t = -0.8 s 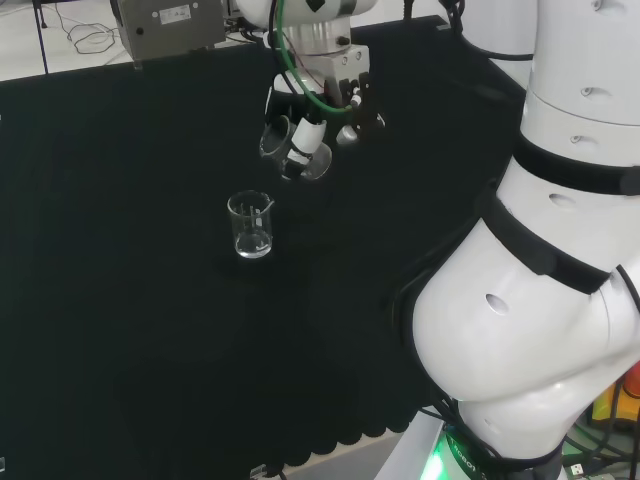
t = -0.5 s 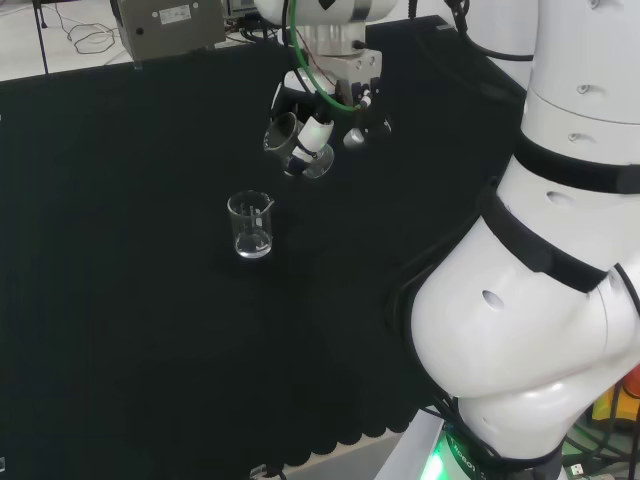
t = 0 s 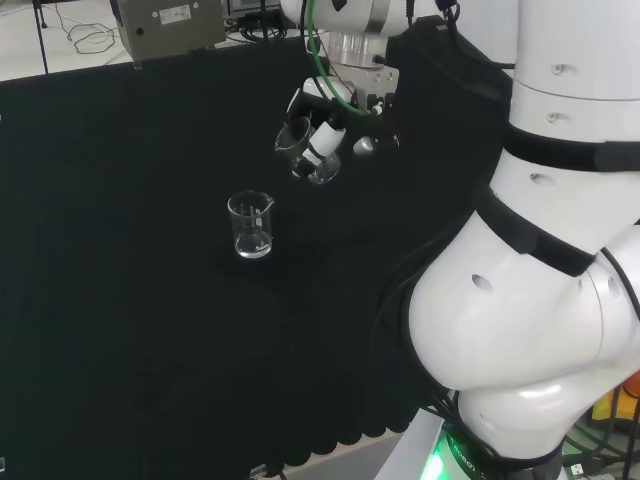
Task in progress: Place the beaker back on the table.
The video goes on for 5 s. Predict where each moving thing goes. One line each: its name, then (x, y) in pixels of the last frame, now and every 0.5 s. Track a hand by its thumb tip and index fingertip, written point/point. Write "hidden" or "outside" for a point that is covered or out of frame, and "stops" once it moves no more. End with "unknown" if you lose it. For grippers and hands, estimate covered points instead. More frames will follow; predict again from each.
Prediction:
clear glass beaker: (307, 151) (310, 153) (302, 168) (301, 177) (305, 178) (309, 178) (310, 178) stops
white and black robot hand: (297, 174)/(288, 135) (301, 174)/(293, 137) (296, 186)/(287, 149) (294, 194)/(286, 158) (297, 194)/(291, 158) (300, 194)/(296, 159) (302, 194)/(298, 159) (306, 193)/(297, 157) (307, 190)/(294, 155) (304, 175)/(293, 140) (303, 156)/(294, 120)

